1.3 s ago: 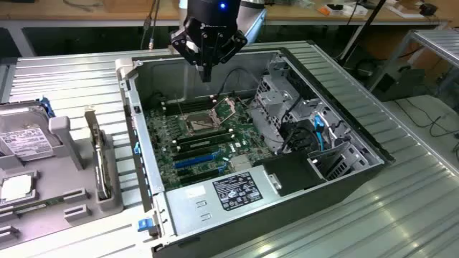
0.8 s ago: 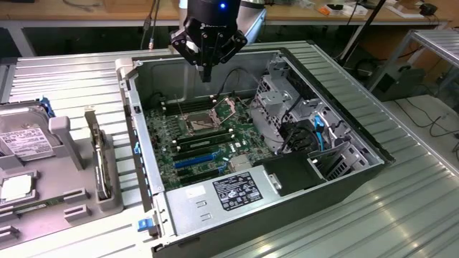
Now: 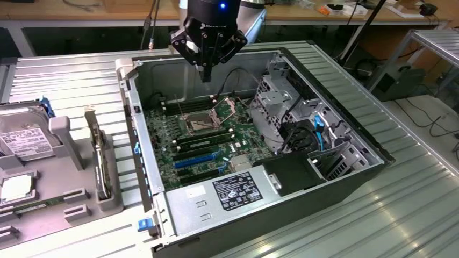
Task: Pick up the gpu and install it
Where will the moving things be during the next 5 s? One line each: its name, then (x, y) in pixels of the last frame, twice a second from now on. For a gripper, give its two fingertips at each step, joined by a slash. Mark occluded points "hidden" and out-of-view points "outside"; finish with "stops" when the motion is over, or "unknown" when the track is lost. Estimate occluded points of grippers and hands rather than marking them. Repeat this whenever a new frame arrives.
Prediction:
gripper: (252, 76)/(252, 76) (250, 76)/(249, 76) (247, 77)/(247, 77) (244, 77)/(244, 77) (242, 77)/(242, 77) (241, 78)/(241, 78) (238, 79)/(237, 79) (235, 80)/(234, 80) (231, 80)/(231, 80) (226, 80)/(226, 81) (222, 81)/(222, 81)

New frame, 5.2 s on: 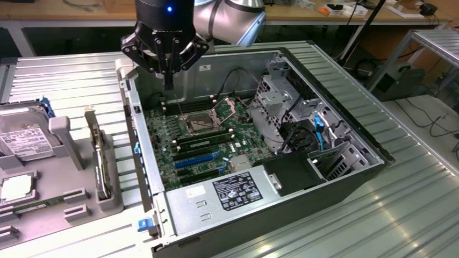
gripper: (220, 81)/(220, 81) (216, 82)/(216, 82) (212, 82)/(212, 82) (210, 82)/(209, 82) (207, 82)/(207, 82) (205, 82)/(204, 82) (202, 83)/(202, 83) (199, 83)/(199, 83) (198, 83)/(197, 83) (196, 83)/(196, 83) (194, 84)/(194, 84)

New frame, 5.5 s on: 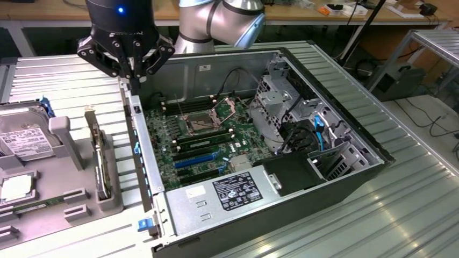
gripper: (193, 84)/(192, 84) (191, 84)/(190, 84) (189, 84)/(189, 84) (187, 85)/(187, 85) (187, 85)/(187, 85) (186, 85)/(185, 85) (180, 85)/(180, 85) (176, 85)/(175, 85) (172, 86)/(171, 86) (167, 86)/(166, 86) (162, 86)/(162, 86)

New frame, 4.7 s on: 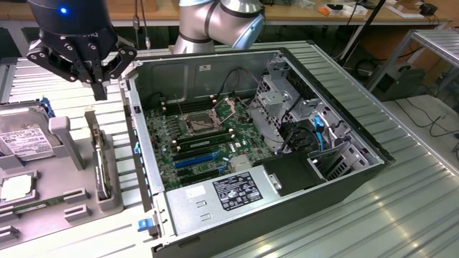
gripper: (165, 86)/(164, 86) (161, 86)/(161, 86) (157, 87)/(156, 87) (152, 89)/(152, 89) (148, 90)/(147, 90) (148, 90)/(147, 90) (148, 90)/(147, 90) (149, 90)/(146, 91) (158, 90)/(136, 90) stops

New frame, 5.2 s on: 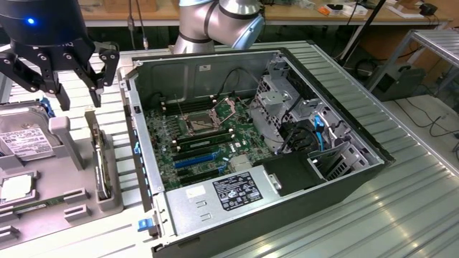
gripper: (159, 92)/(136, 92) (159, 94)/(137, 95) (160, 97)/(137, 98) (160, 100)/(138, 101) (161, 104)/(139, 105) (161, 107)/(140, 108) (161, 109)/(140, 110) (161, 111)/(140, 112) (162, 113)/(141, 114) (162, 115)/(141, 116) (162, 116)/(142, 118)

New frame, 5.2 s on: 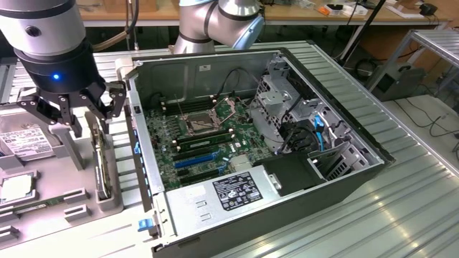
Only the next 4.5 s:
gripper: (162, 117)/(142, 118) (162, 119)/(142, 120) (163, 121)/(143, 122) (163, 122)/(143, 123) (163, 123)/(143, 125) (163, 123)/(143, 125) (163, 124)/(143, 125) (163, 125)/(143, 127) (163, 128)/(144, 129) (164, 132)/(144, 134)

